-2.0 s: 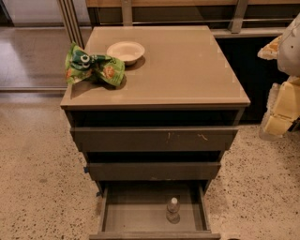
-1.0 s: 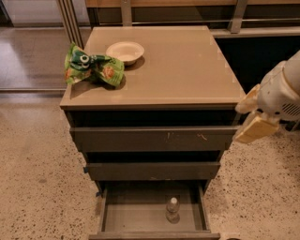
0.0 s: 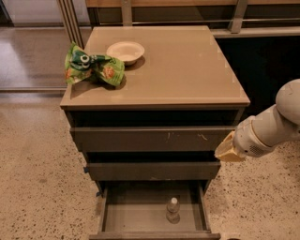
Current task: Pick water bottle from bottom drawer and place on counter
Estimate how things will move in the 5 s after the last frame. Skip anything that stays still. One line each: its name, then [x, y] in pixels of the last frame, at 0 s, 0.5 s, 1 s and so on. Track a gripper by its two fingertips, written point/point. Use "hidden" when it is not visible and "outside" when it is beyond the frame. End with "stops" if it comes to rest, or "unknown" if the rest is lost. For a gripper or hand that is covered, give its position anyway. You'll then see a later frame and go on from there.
robot gripper: [215, 156]/[215, 153] [216, 173]/[216, 169] [216, 187]/[216, 184] [215, 195]/[215, 192] [211, 201]/[211, 198] [205, 208]/[205, 205] [200, 214]/[200, 211] [197, 215]/[196, 212] [190, 220]/[193, 204] [184, 224]/[190, 196] [178, 221]/[184, 194]

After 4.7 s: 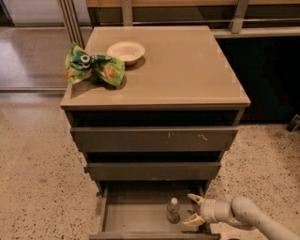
clear plastic water bottle: [173, 209] [173, 209] [173, 209] [173, 209] [172, 209] [172, 211] [173, 208] [170, 204] [168, 201] [169, 197] [172, 184]
robot gripper: [183, 223]/[188, 195] [176, 220]/[181, 193] [172, 216]/[176, 194] [170, 213]/[173, 196] [169, 212]/[172, 196] [169, 214]/[172, 198] [169, 210]/[172, 194] [166, 207]/[171, 189] [163, 204]/[169, 185] [165, 200]/[170, 181] [168, 186]/[173, 166]

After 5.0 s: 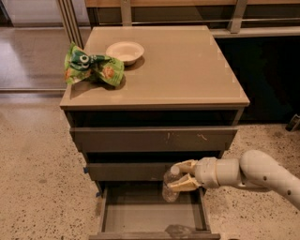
clear plastic water bottle: [172, 184] [175, 165] [177, 154] [180, 137] [181, 124] [182, 120] [185, 105] [189, 91] [193, 77] [196, 68] [196, 65]
robot gripper: [168, 186]/[173, 166] [170, 167]/[176, 145] [172, 156]/[178, 133] [175, 138]/[182, 115] [176, 124]/[184, 101] [176, 119]/[185, 97] [180, 103]/[190, 83] [184, 86]/[195, 69] [188, 68]/[198, 56] [190, 58]/[199, 47] [189, 56]/[198, 44]

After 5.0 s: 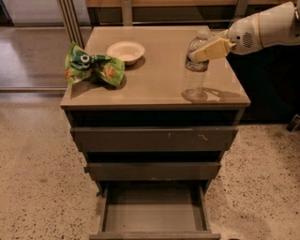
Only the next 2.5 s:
robot gripper: [189, 56]/[198, 44] [189, 57]/[197, 45] [189, 57]/[197, 45] [189, 56]/[197, 45] [191, 61]/[199, 39] [192, 67]/[200, 34]

